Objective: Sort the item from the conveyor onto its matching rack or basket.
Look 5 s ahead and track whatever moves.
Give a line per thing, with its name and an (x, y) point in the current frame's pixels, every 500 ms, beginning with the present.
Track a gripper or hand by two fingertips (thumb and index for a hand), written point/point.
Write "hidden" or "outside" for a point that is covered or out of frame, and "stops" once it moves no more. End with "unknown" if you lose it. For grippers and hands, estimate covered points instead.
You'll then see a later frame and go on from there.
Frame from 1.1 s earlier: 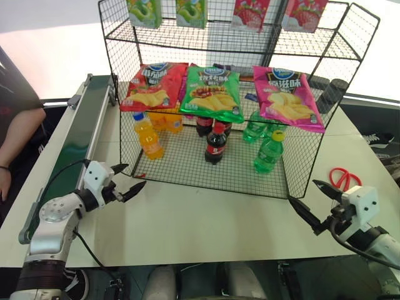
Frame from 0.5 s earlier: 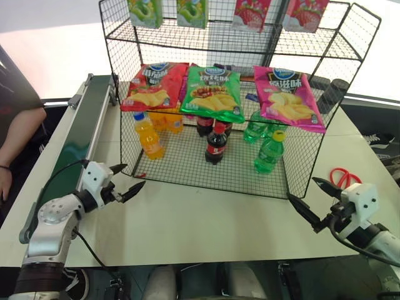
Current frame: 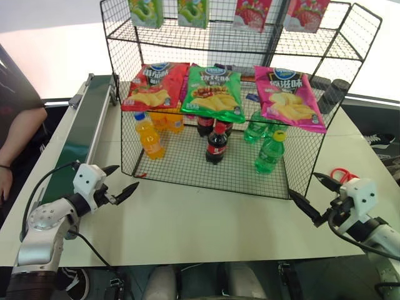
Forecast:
green soda bottle with yellow cap: (270, 152) (270, 152) (270, 152) (269, 152) (206, 146) (57, 44) (92, 61) (86, 73) (79, 88) (72, 105) (62, 127)
left gripper: (120, 166)/(139, 182) (119, 165)/(139, 181) (121, 164)/(141, 180) (121, 164)/(141, 179) (124, 164)/(144, 179) (122, 170)/(143, 184) (86, 171)/(112, 176) (45, 163)/(78, 157) stops
right gripper: (288, 189)/(312, 173) (283, 189)/(307, 174) (279, 188)/(303, 173) (277, 186)/(301, 171) (275, 185)/(299, 170) (271, 180)/(294, 163) (261, 176)/(283, 160) (238, 181)/(256, 163) (213, 193)/(229, 168) (194, 204)/(208, 173) (192, 202)/(206, 173)
human hand: (6, 201)/(0, 207) outside (253, 142)/(267, 146) (274, 137)/(285, 133) (185, 130)/(200, 119) (36, 19)/(51, 19) (79, 46)/(87, 43) outside outside (11, 195)/(2, 201) (11, 195)/(2, 201)

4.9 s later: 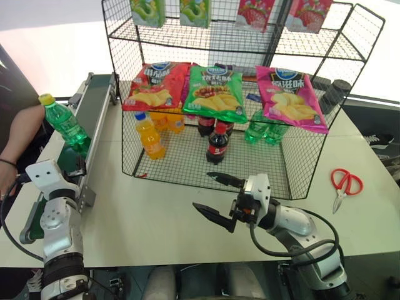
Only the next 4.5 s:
green soda bottle with yellow cap: (64, 121) (51, 148) (73, 152) (136, 147) (206, 164) (222, 166) (257, 159) (269, 150) stops
left gripper: (47, 161)/(81, 156) (47, 161)/(80, 155) (67, 156)/(95, 154) (124, 150)/(155, 158) (201, 162)/(219, 183) (203, 164)/(221, 188) (186, 164)/(201, 184) (189, 159)/(205, 182) (189, 159)/(205, 182) (179, 161)/(195, 181)
right gripper: (193, 202)/(206, 173) (191, 202)/(205, 173) (194, 200)/(207, 172) (199, 193)/(212, 165) (197, 179)/(213, 153) (208, 171)/(226, 154) (244, 156)/(268, 148) (258, 145)/(281, 143) (261, 146)/(287, 143) (254, 160)/(284, 151)
human hand: (11, 195)/(2, 201) (11, 195)/(2, 201) (11, 195)/(2, 202) (10, 197)/(1, 204) (11, 196)/(2, 202) (11, 195)/(2, 202) (11, 195)/(2, 202) (9, 196)/(1, 203) (9, 196)/(1, 203) (12, 203)/(4, 208)

